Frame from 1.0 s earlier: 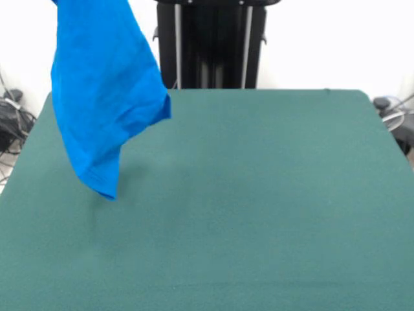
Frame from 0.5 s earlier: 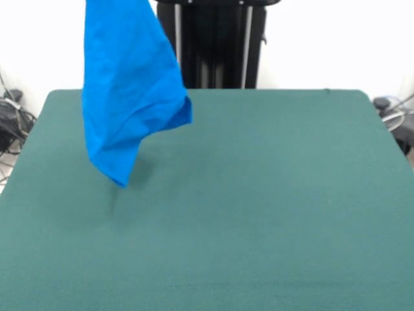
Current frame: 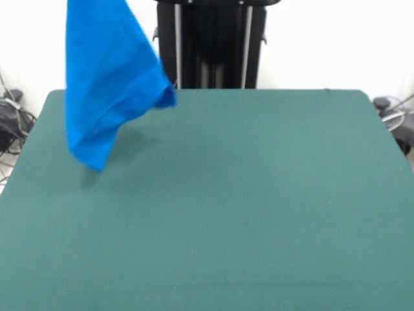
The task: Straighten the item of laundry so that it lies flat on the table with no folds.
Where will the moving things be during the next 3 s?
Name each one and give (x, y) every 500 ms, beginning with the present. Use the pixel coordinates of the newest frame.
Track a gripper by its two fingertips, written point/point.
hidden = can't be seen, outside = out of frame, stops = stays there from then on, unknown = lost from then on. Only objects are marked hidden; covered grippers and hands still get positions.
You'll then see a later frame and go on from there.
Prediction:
blue T-shirt: (110, 69) (101, 100) (128, 89) (133, 96) (146, 101) (163, 112) (174, 130)
gripper: outside outside outside outside (158, 3)/(158, 3) (200, 30)/(200, 30) (221, 77)/(221, 77)

